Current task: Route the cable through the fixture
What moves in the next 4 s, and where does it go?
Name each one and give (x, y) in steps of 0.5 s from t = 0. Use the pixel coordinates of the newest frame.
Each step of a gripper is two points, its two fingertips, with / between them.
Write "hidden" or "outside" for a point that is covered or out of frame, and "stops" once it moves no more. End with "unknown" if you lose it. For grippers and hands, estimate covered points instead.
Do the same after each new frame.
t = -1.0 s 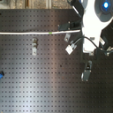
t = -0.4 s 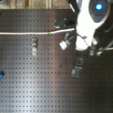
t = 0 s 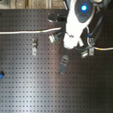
white cable with colored marks: (63, 29) (62, 28) (60, 26) (60, 26) (60, 26) (59, 25) (59, 24) stops
robot's right gripper: (71, 31)/(72, 30) (67, 30)/(68, 29) (66, 27)/(67, 26) (66, 28)/(67, 27) (66, 27)/(66, 26) (64, 27)/(64, 26) (65, 25)/(66, 24) (65, 25)/(66, 24) (64, 25)/(65, 24)

